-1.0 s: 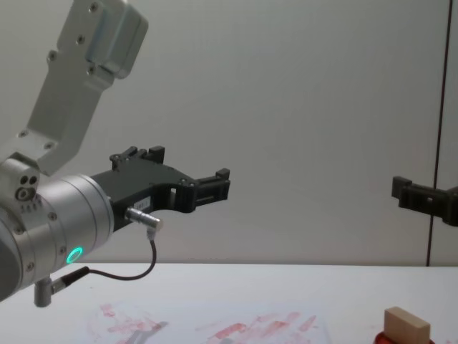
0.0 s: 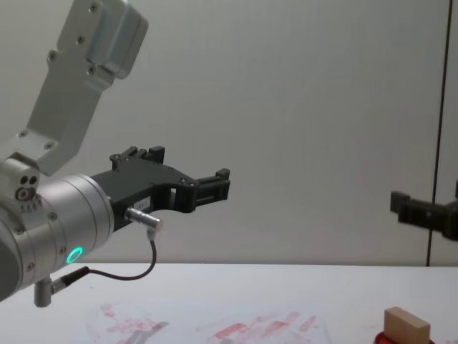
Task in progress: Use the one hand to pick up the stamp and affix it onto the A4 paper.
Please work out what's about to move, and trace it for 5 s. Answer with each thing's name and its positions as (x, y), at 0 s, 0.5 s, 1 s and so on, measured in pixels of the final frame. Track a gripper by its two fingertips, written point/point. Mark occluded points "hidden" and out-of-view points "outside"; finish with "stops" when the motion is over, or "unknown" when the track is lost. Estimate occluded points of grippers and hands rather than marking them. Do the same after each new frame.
wooden block stamp: (406, 328) (406, 328) (406, 328) (406, 328) (405, 328) (394, 328) (366, 328) (339, 328) (320, 334) (316, 343) (326, 337)
right gripper: (396, 201)/(457, 189) (394, 255)/(452, 237) (386, 298)/(442, 276) (393, 311)/(434, 294) (399, 323)/(425, 311) (391, 331)/(409, 322) (363, 331)/(381, 321) (336, 332)/(353, 321) (317, 337)/(334, 328) (314, 343)/(331, 340) (324, 338)/(341, 335)

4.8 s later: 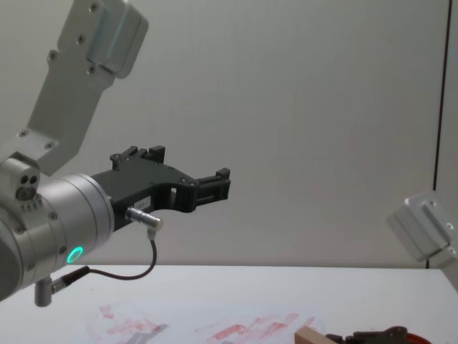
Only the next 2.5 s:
wooden block stamp: (316, 343) (341, 329) (366, 314) (388, 304) (393, 313) (399, 321)
right gripper: (314, 343)/(331, 341) (339, 329)/(357, 325) (364, 315)/(382, 308) (385, 306)/(404, 297) (388, 318)/(412, 306) (391, 330)/(421, 314)

